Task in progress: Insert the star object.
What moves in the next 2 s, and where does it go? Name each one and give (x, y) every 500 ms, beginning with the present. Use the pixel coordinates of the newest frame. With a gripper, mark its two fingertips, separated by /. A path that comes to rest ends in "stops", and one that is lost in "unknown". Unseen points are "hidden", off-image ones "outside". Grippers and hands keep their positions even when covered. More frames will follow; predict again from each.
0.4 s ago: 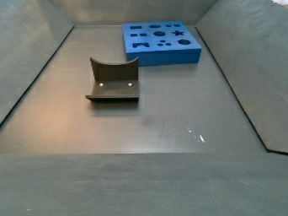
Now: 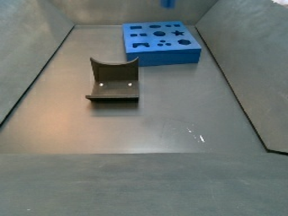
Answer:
blue star peg: (168, 0) (178, 8) (179, 13) (181, 18) (179, 24)
robot gripper: outside (171, 4)/(187, 5) (172, 9)/(188, 10) (173, 15)/(189, 16) (171, 21)/(187, 22)

